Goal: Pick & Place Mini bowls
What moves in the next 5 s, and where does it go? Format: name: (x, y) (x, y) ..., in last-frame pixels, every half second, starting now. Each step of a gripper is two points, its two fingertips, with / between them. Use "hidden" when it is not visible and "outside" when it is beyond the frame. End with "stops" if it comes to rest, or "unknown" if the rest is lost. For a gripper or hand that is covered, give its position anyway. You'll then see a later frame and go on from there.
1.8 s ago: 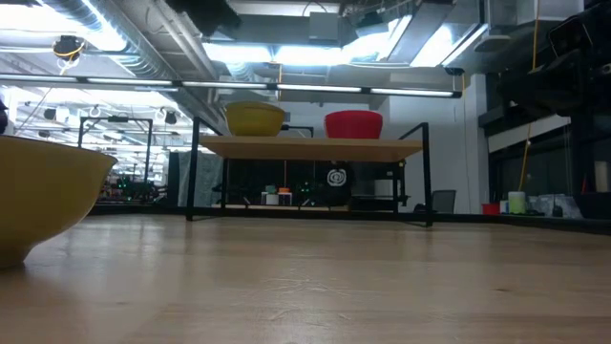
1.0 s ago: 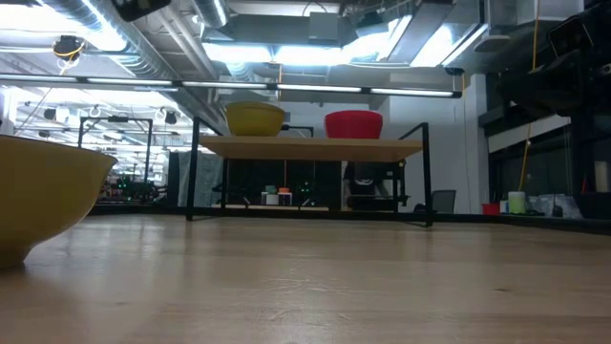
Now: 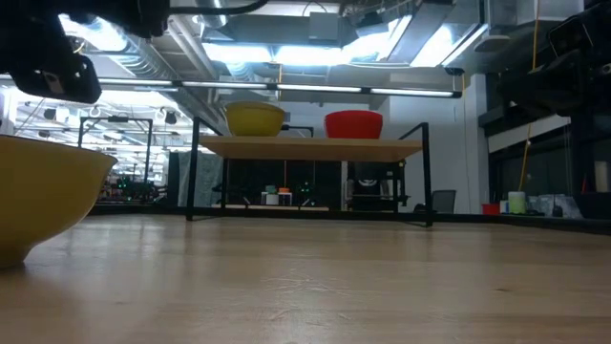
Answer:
left gripper: (0, 62)/(27, 88) (0, 113)/(23, 125) (59, 149)/(46, 143) (60, 167)/(54, 162) (40, 143)/(42, 140) (21, 118)/(32, 117) (25, 112)/(39, 112) (47, 107)/(62, 107) (41, 106)/(62, 119) (7, 107)/(42, 142) (0, 148)/(40, 163)

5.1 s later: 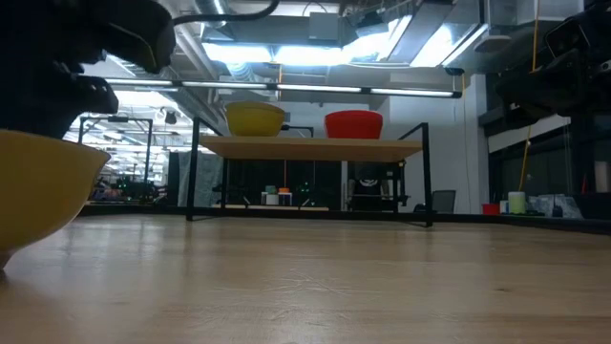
yellow mini bowl: (28, 190) (21, 185) (14, 180) (10, 177) (15, 165) (62, 102) (137, 14) hidden hidden hidden (256, 40)
left gripper: (0, 158)/(40, 167) (0, 161)/(23, 168) (0, 165)/(7, 170) (0, 165)/(0, 168) (3, 147)/(5, 151) (14, 84)/(27, 91) outside outside outside outside (228, 45)/(234, 39)

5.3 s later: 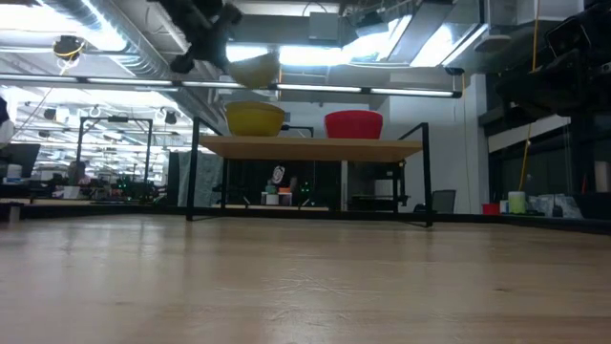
yellow mini bowl: (253, 71) (247, 84) (250, 96) (250, 101) (250, 106) stops
left gripper: (224, 72)/(230, 66) (218, 84)/(225, 79) (220, 95)/(227, 91) (220, 99)/(227, 96) (220, 103)/(226, 100) (220, 99)/(230, 97) (220, 95)/(234, 95) (220, 96)/(236, 95) (223, 81)/(232, 76) (241, 71)/(244, 68) (239, 78)/(243, 76)

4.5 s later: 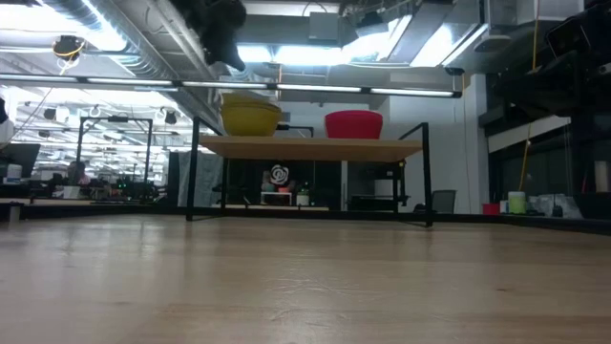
left gripper: (241, 71)/(244, 68) (239, 78)/(243, 76) (237, 86)/(241, 83) (235, 91)/(239, 89) (234, 93)/(238, 90) (230, 95)/(233, 92) (225, 97)/(229, 94) (224, 98)/(228, 94) (228, 97)/(232, 93) (248, 85)/(252, 81) (271, 82)/(275, 78)

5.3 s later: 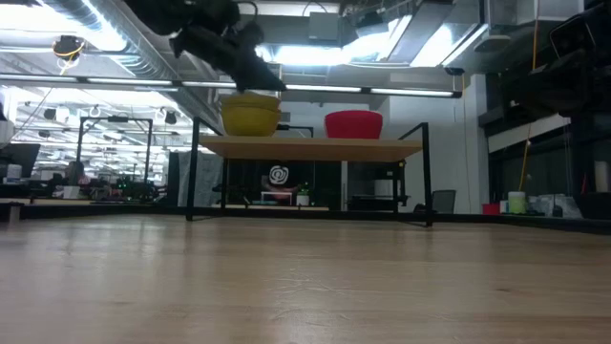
left gripper: (283, 92)/(286, 88) (282, 93)/(286, 89) (282, 94)/(286, 91) (280, 90)/(284, 86) (273, 61)/(278, 57) (265, 54)/(270, 50) (257, 60)/(262, 57) (247, 62)/(252, 60) (234, 58)/(238, 53) (213, 69)/(216, 63) (193, 83)/(196, 77)

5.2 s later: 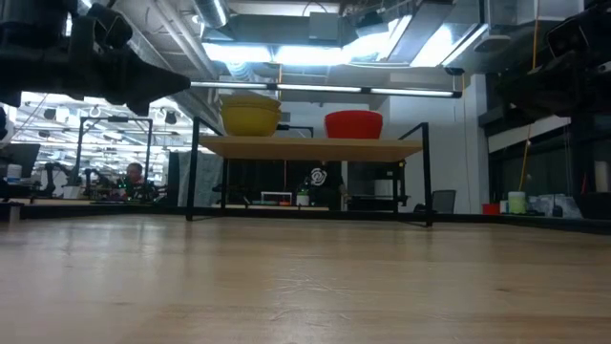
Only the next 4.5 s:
left gripper: (188, 87)/(190, 80) (183, 102)/(184, 96) (172, 117)/(173, 110) (164, 97)/(165, 92) (159, 97)/(160, 91) stops

